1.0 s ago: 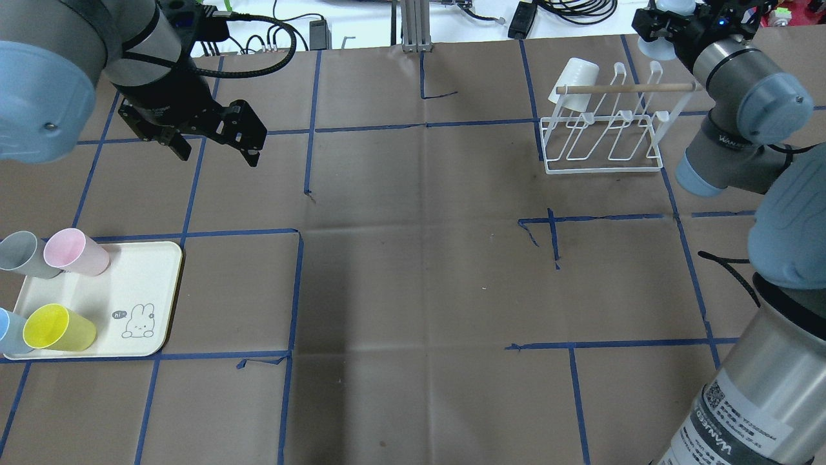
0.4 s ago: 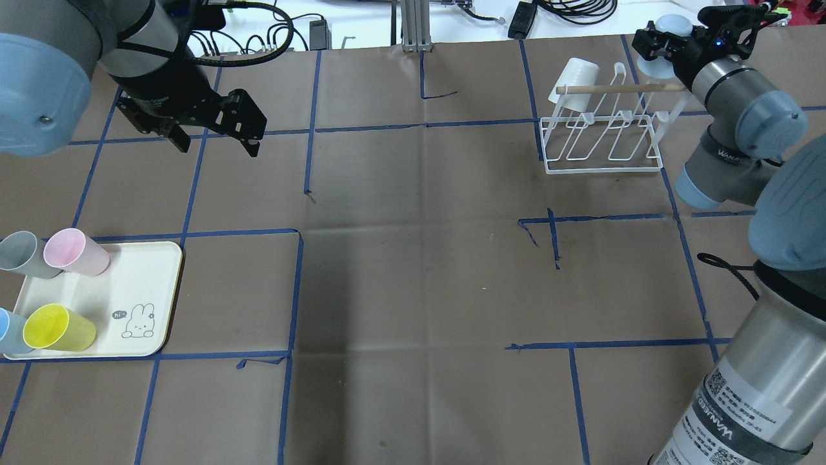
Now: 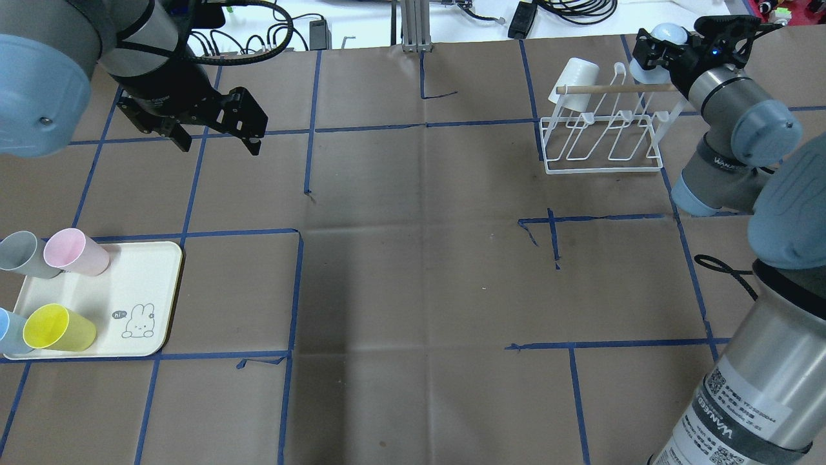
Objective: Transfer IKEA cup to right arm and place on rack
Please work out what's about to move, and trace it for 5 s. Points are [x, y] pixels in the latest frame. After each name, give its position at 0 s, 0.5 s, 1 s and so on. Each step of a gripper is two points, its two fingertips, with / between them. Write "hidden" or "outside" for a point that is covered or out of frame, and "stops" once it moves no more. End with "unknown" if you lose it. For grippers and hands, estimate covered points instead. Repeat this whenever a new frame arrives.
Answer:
light blue cup: [656, 54] [645, 78] stops
robot's right gripper: [644, 31]/[676, 30] [641, 30]/[687, 29] [641, 15]/[687, 15] [650, 21]/[698, 30] [637, 59]/[697, 66] [606, 125]/[678, 126] [608, 184]/[692, 184] [591, 177]/[668, 176] [589, 154]/[665, 153] stops

